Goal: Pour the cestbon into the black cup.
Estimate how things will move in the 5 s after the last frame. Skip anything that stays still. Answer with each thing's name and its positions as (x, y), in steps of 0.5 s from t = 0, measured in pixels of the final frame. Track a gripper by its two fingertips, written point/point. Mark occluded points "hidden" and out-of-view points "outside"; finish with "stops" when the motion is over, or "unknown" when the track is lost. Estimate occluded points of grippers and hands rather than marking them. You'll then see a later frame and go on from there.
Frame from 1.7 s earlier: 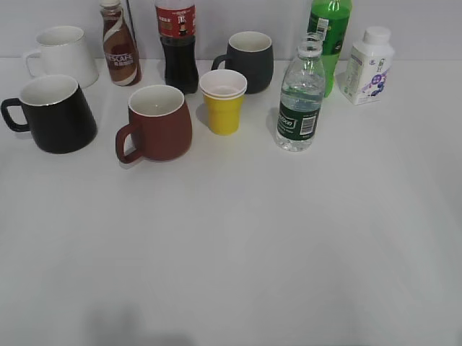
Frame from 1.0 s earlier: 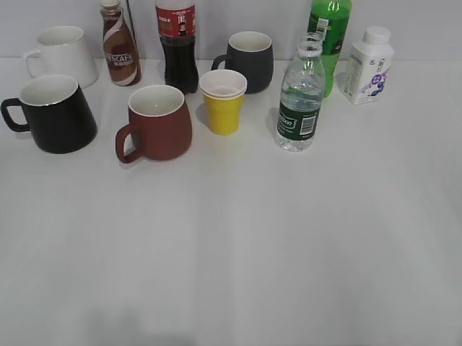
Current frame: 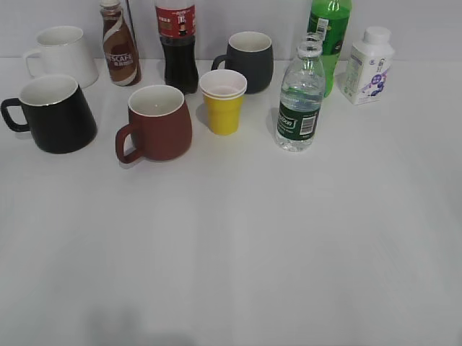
black mug: (53, 114) (53, 114) (53, 114) (53, 114) (53, 114) (53, 114) (53, 114) (48, 106) (43, 97) (30, 77) (32, 74)
robot's left gripper: outside outside outside outside outside/(1, 128) outside/(18, 125) outside/(22, 111) (20, 105)/(29, 105) (8, 80)/(11, 80) outside outside
robot's right gripper: outside outside outside outside (433, 35)/outside (413, 52)/outside (413, 51)/outside (412, 52)/outside (366, 61)/(412, 46) (311, 111)/(346, 101) (298, 117)/(335, 106)

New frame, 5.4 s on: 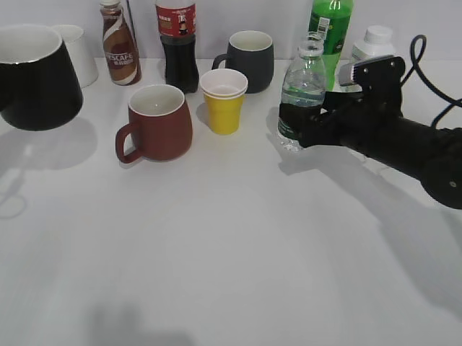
black mug: (34, 77) (63, 97) (118, 130) (179, 164) (179, 164) (180, 166) (179, 164) (175, 139) (135, 124) (87, 113) (60, 111)
clear Cestbon water bottle: (302, 97) (298, 85) (287, 63) (267, 49) (264, 58) (256, 41) (262, 29) (252, 32) (274, 40) (306, 48) (325, 53)
robot's left gripper: outside (15, 60)/(18, 61) (124, 96)/(127, 98) (166, 119)/(168, 121) (165, 119)/(168, 121) (166, 120)/(168, 122) (166, 121)/(168, 123) (161, 101)/(164, 102) (52, 32)/(56, 33) (3, 54)/(6, 54) (30, 98)/(32, 98)
robot's right gripper: (283, 112)/(317, 101) (265, 114)/(285, 104) (267, 73)/(287, 45) (245, 71)/(251, 29) (251, 70)/(246, 29) (253, 48)/(248, 7) (250, 42)/outside (226, 61)/(243, 23) (268, 37)/(297, 24) (298, 41)/(328, 33) (300, 49)/(329, 42)

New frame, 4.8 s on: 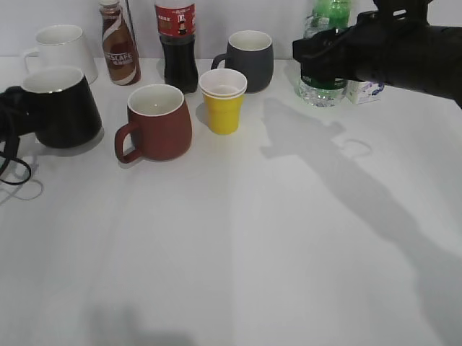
black mug: (58, 107) (62, 117) (64, 124) stops
clear Cestbon water bottle: (325, 53) (325, 53) (325, 53) (325, 53) (322, 70) (319, 89) (317, 102) (317, 106) stops
robot's left gripper: (26, 92)/(29, 92) (32, 104)/(35, 104) (25, 115)/(38, 115) (19, 120)/(36, 120) (3, 134)/(21, 134) outside/(8, 115) outside/(5, 103) outside/(5, 101) outside outside outside
robot's right gripper: (299, 49)/(329, 41) (299, 49)/(329, 42) (299, 48)/(329, 41) (299, 48)/(329, 41) (309, 46)/(339, 40) (299, 104)/(325, 98) (292, 115)/(316, 108) (288, 106)/(323, 94) (340, 9)/outside outside outside

